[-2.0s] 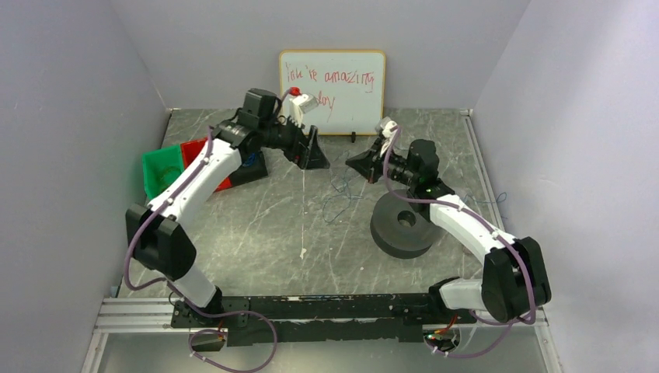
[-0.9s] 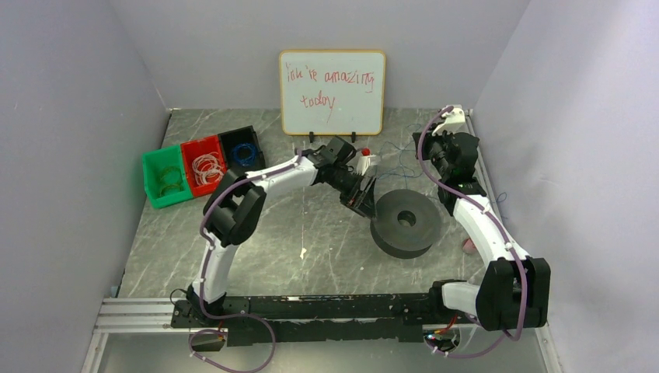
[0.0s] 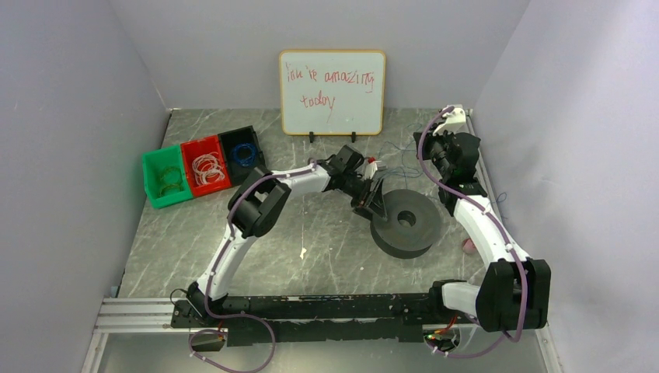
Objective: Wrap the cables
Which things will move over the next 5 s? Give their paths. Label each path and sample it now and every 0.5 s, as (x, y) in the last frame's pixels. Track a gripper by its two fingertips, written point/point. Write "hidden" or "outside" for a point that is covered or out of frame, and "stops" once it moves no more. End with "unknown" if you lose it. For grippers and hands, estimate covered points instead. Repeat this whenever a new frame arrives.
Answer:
dark grey spool: (406, 224) (407, 223) (392, 212) (340, 186) (304, 167) (308, 169) (313, 170) (313, 172) (312, 175) stops
thin blue cable: (406, 175) (407, 174) (405, 174) (397, 179) (388, 185) (382, 192) (375, 198) (379, 199) stops
robot's left gripper: (377, 222)/(387, 220) (386, 219)/(389, 217) (380, 215)/(380, 215) (310, 208)/(311, 208) (279, 184)/(280, 184) (284, 181)/(284, 181) (286, 181)/(286, 182) (290, 183)/(290, 184) (291, 185)/(291, 185) (292, 191)/(292, 191) (292, 191)/(292, 191)
robot's right gripper: (416, 133)/(416, 133) (418, 132)/(418, 132) (422, 131)/(422, 131) (412, 129)/(412, 129) (360, 159)/(360, 159) (342, 181)/(342, 181) (341, 184)/(341, 184) (342, 188)/(342, 188) (347, 195)/(347, 195) (343, 204)/(343, 204) (344, 206)/(345, 199)

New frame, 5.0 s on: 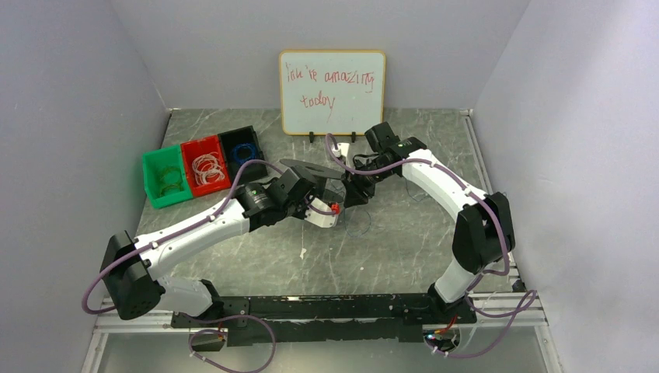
robot's right gripper: (344, 206)/(345, 199) (344, 194)/(346, 189) (343, 190)/(343, 188) (338, 194)/(339, 192) (335, 195)/(335, 195) (332, 197)/(332, 197) (334, 201)/(334, 199) (337, 197)/(339, 191) (342, 194)/(344, 184) (347, 182)/(351, 172) (350, 176)/(352, 172)

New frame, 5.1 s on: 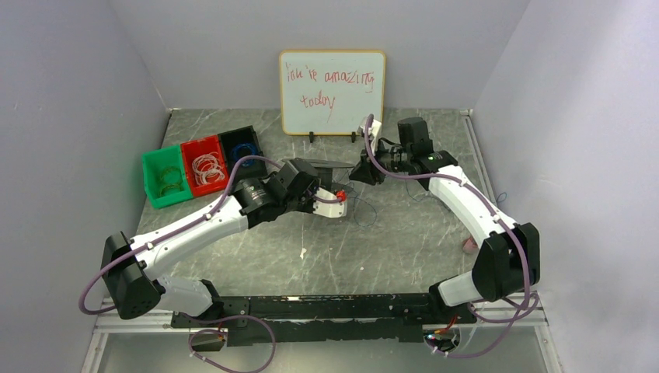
dark grey spool: (321, 175) (321, 175) (320, 174) (319, 176) (318, 179) (316, 181) (314, 184) stops
thin blue cable: (384, 200) (385, 199) (385, 199) (387, 198) (389, 198) (389, 199) (387, 201) (385, 203) (378, 207) (371, 211) (370, 212)
robot's left gripper: (302, 188)/(302, 189) (301, 188)/(301, 188) (301, 187)/(301, 187) (301, 187)/(301, 187) (301, 190)/(301, 191) (300, 194)/(300, 194) (299, 199)/(299, 199) stops
robot's right gripper: (349, 177)/(351, 173) (349, 181)/(351, 177) (350, 181)/(350, 179) (348, 184)/(348, 184) (344, 190)/(344, 190) (342, 194)/(342, 194) (339, 199)/(339, 199) (337, 203)/(337, 203) (335, 207)/(335, 206) (335, 208)/(334, 201) (338, 205)/(338, 194)

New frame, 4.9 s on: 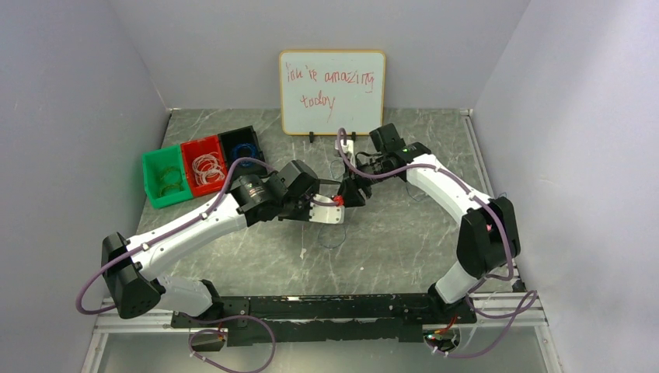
dark grey spool: (313, 190) (318, 185) (320, 179) (319, 174) (318, 170) (317, 171) (314, 173) (319, 152) (326, 131) (339, 127) (347, 128)
thin blue cable: (370, 212) (376, 208) (382, 202) (385, 195) (388, 189) (390, 186) (395, 184) (395, 184) (396, 185) (401, 184) (403, 182)
robot's left gripper: (299, 204)/(299, 204) (305, 199)/(305, 200) (307, 192)/(307, 192) (306, 186)/(306, 186) (306, 185)/(306, 186) (306, 184)/(306, 185) (302, 187)/(302, 188) (295, 170)/(295, 170) (317, 151)/(317, 151) (337, 148)/(337, 148) (338, 150)/(338, 150)
robot's right gripper: (336, 207)/(337, 196) (346, 197)/(348, 185) (353, 193)/(358, 182) (351, 191)/(356, 181) (344, 190)/(349, 182) (344, 187)/(344, 187) (362, 160)/(362, 160) (369, 149)/(369, 149) (374, 164)/(374, 164) (384, 153)/(384, 153) (388, 150)/(388, 150)

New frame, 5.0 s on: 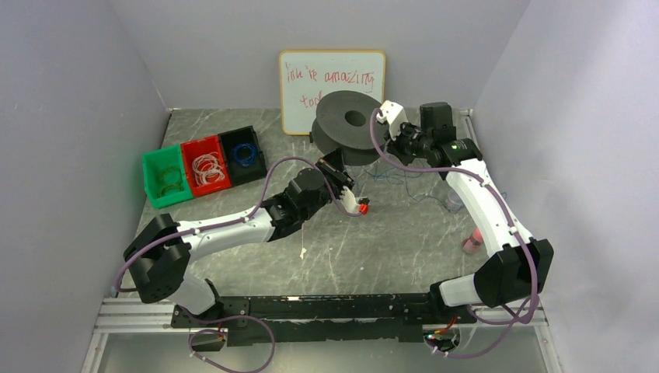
dark grey spool: (348, 128) (345, 129) (342, 130) (340, 131) (337, 132) (333, 131) (321, 143) (301, 169) (298, 173) stops
thin blue cable: (404, 182) (403, 183) (401, 183) (400, 184) (399, 184) (396, 190) (390, 198) stops
robot's left gripper: (338, 150)/(338, 150) (335, 152)/(335, 152) (332, 152)/(332, 152) (331, 154)/(330, 154) (329, 154)/(329, 154) (329, 155)/(329, 155) (320, 155)/(320, 155) (301, 179)/(301, 180) (300, 176)/(300, 176) (302, 154)/(307, 169) (301, 142)/(309, 163)
robot's right gripper: (388, 150)/(388, 150) (382, 153)/(382, 153) (378, 158)/(378, 158) (381, 161)/(381, 161) (376, 161)/(376, 159) (377, 148)/(378, 145) (395, 168)/(402, 157) (398, 187)/(404, 175) (402, 206)/(407, 190) (409, 225)/(414, 209) (414, 222)/(415, 219)

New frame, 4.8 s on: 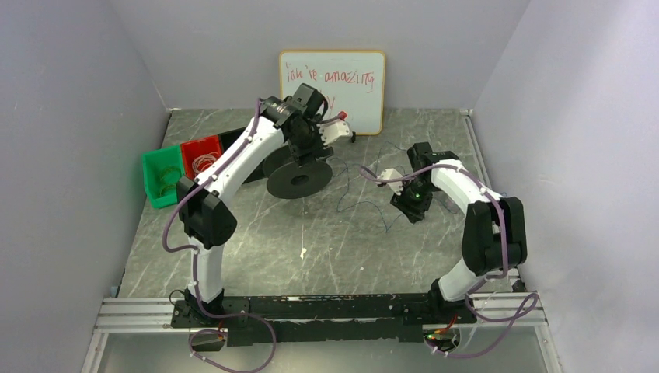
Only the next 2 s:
dark grey spool: (295, 171) (291, 171) (284, 173) (275, 175) (269, 176)
robot's left gripper: (301, 146)/(309, 166) (302, 131)/(311, 154) (343, 145)/(348, 175) (379, 184)/(384, 212) (393, 196)/(402, 221)
robot's right gripper: (412, 222)/(415, 213) (413, 211)/(413, 211) (419, 188)/(422, 187) (451, 164)/(465, 163) (452, 165)/(466, 164)

